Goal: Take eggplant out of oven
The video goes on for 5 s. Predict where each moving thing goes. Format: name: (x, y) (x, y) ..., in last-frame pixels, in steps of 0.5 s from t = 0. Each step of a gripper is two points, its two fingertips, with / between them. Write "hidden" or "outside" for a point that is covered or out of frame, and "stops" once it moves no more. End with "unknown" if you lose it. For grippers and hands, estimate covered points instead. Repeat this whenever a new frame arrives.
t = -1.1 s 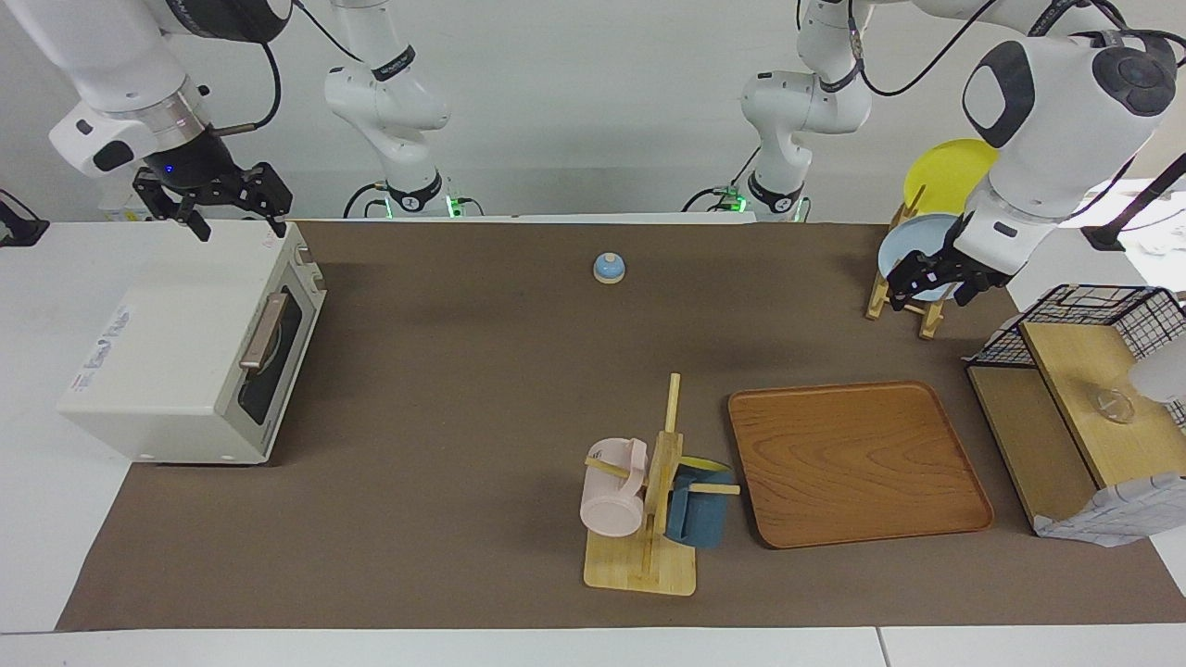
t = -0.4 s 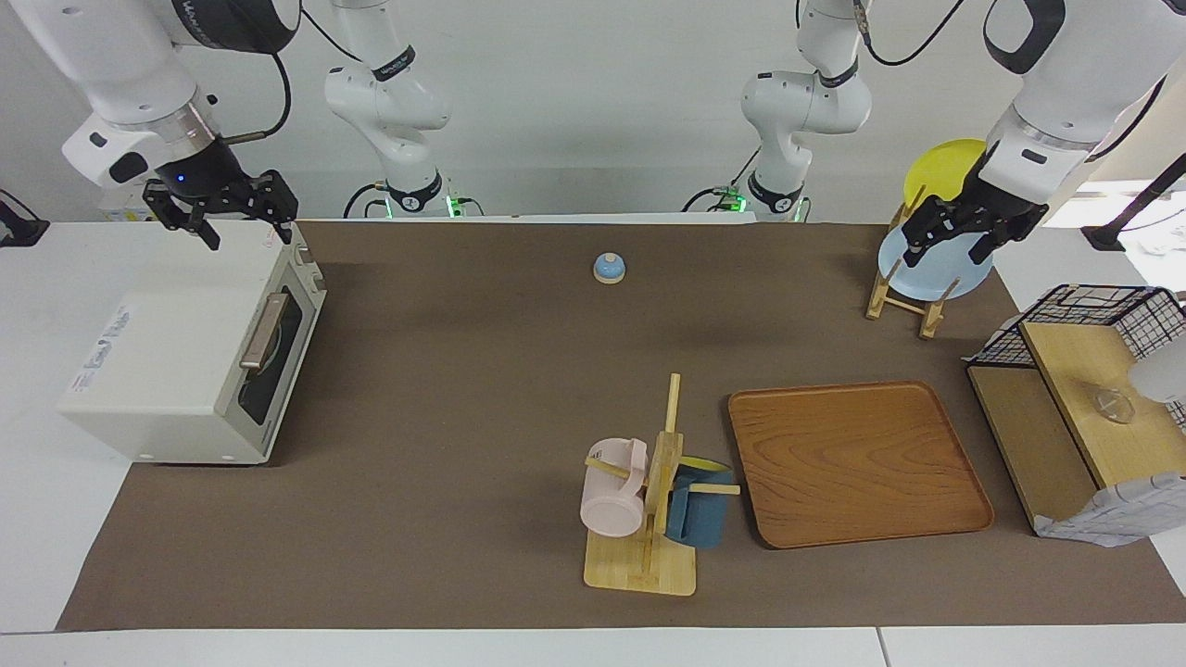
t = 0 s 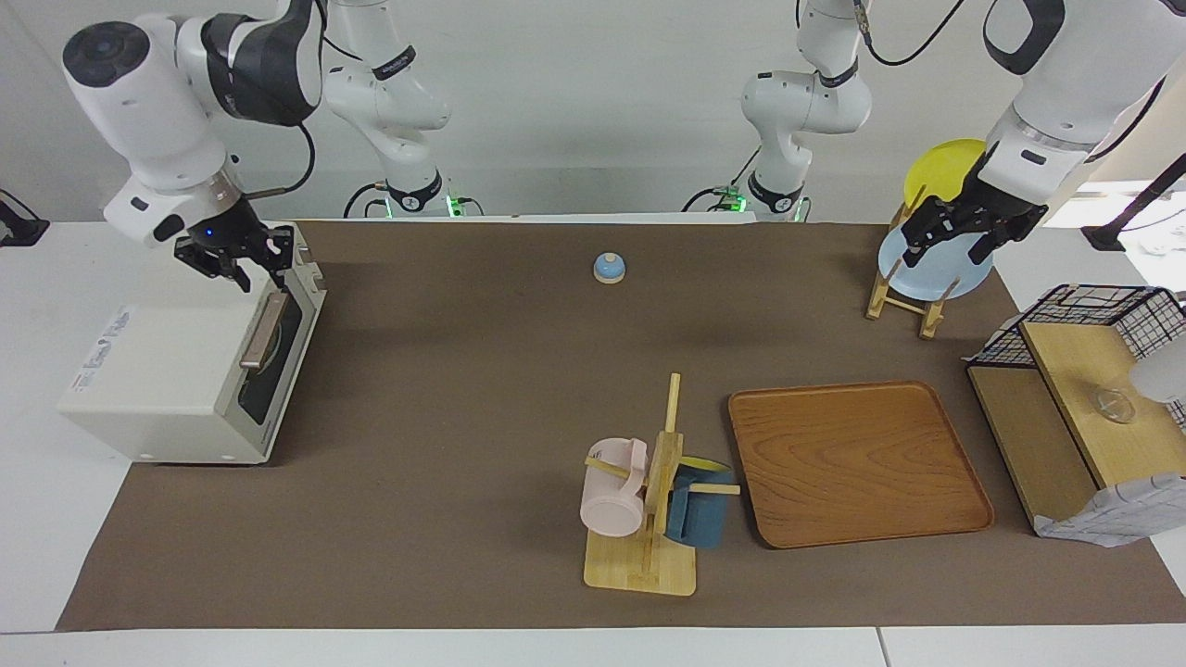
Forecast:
toaster oven door: (274, 350) (274, 350) (313, 373) (337, 384) stops
pale green plate: hidden hidden (261, 352) (261, 352) (261, 352) (261, 352) (261, 352) (266, 355) (325, 351) (473, 342) (615, 354)
dark purple eggplant: hidden hidden hidden hidden hidden hidden hidden hidden hidden (457, 357) (600, 360)
robot's right gripper: (246, 287)/(280, 283) (264, 323)/(265, 323) (364, 373)/(364, 373) (392, 403)/(396, 402) (359, 347)/(396, 348) (333, 345)/(369, 343) (326, 347)/(362, 344) (326, 351)/(351, 348) (360, 339)/(363, 339) (537, 323)/(539, 323) (671, 348)/(673, 348)

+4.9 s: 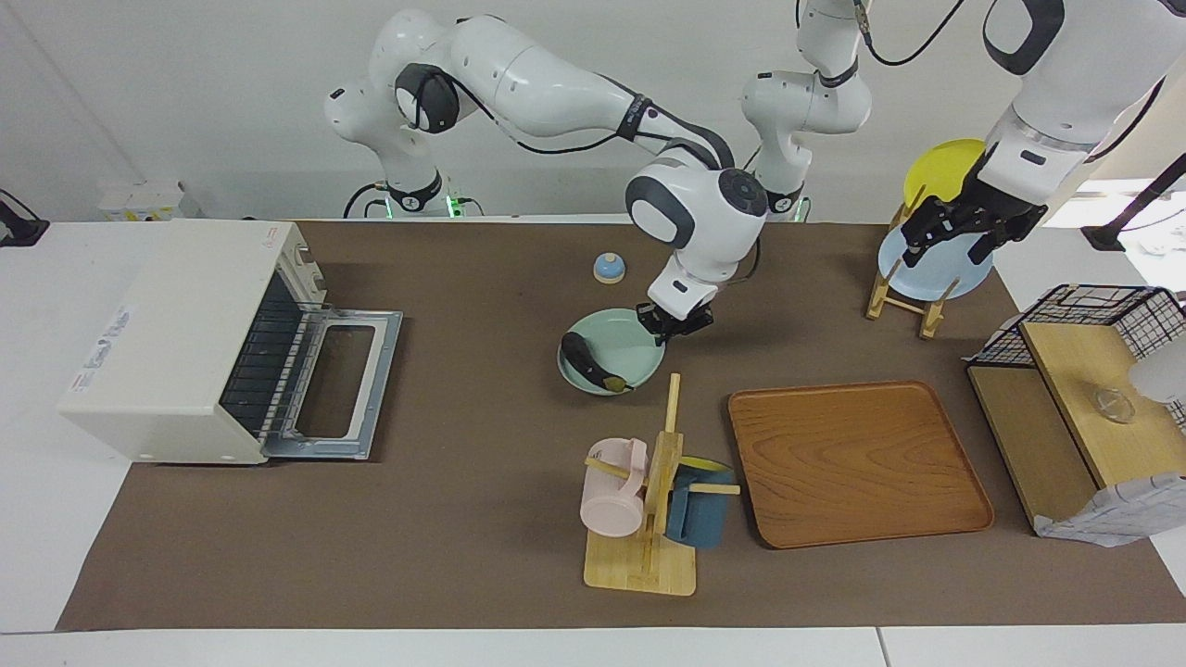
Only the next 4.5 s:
toaster oven door: (337, 384) (337, 384) (337, 384) (337, 384) (332, 381) (301, 365) (274, 350) stops
dark purple eggplant: (591, 363) (631, 350) (634, 350) (634, 350) (633, 351) (639, 353) (682, 368) (729, 389) (777, 409) (799, 419)
robot's left gripper: (913, 262)/(974, 259) (913, 262)/(974, 259) (867, 272)/(924, 267) (675, 306)/(716, 287) (626, 370)/(657, 345) (629, 368)/(641, 358) (757, 400)/(771, 394) (756, 400)/(772, 393) (775, 407)/(822, 393) (849, 405)/(903, 402)
robot's right gripper: (657, 344)/(658, 344) (672, 357)/(687, 359) (488, 393)/(489, 393) (405, 385)/(406, 385) (388, 383)/(390, 383) (323, 342)/(326, 341) (259, 304)/(287, 300) (240, 237)/(313, 234) (217, 245)/(288, 245) (213, 242)/(286, 242)

